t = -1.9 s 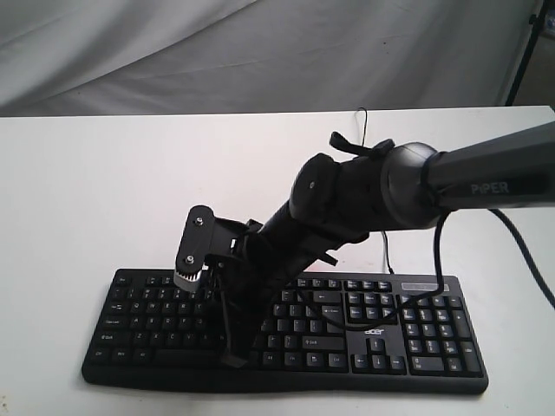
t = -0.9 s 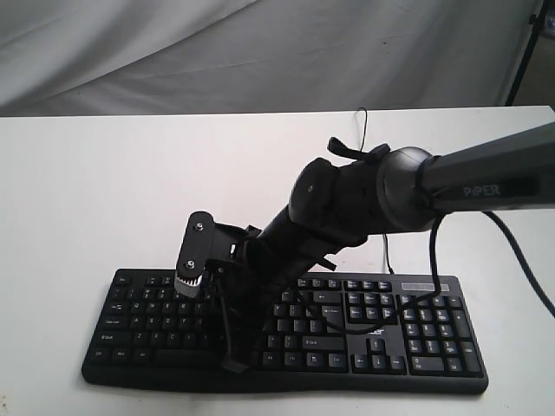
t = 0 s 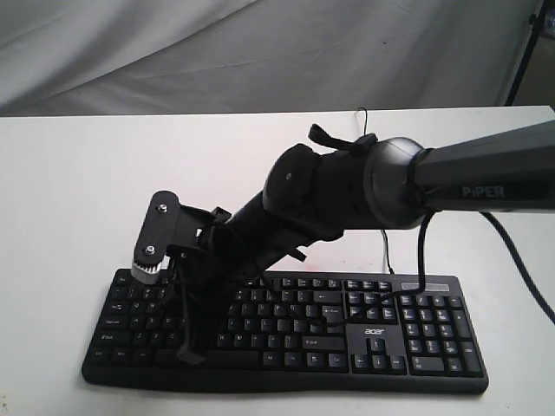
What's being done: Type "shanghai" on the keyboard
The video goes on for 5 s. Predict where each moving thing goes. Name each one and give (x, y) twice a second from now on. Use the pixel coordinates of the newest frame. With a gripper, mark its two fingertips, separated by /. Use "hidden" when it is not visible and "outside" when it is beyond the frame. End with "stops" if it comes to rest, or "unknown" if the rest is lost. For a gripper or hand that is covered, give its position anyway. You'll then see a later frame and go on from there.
black robot gripper: (184, 306)/(186, 306) (132, 309)/(134, 309) (129, 312)/(132, 312) (136, 318)/(138, 318) (138, 319)/(140, 319) (137, 311)/(139, 311) (136, 304)/(138, 304) (163, 273)/(165, 274) (222, 243)/(225, 246) (228, 263)/(231, 265) (232, 278)/(234, 280)

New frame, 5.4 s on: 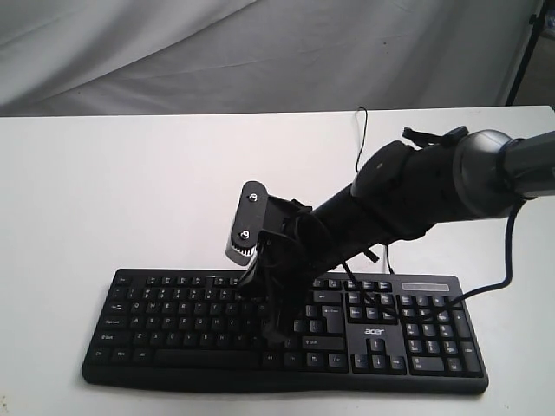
black robot gripper: (235, 289)/(238, 291) (233, 291)/(236, 293) (232, 292)/(234, 294) (232, 300)/(235, 301) (232, 302)/(235, 304) (232, 302)/(235, 304) (232, 302)/(235, 303) (232, 300)/(234, 302) (229, 293)/(232, 295) (226, 286)/(229, 288) (224, 281)/(226, 283)

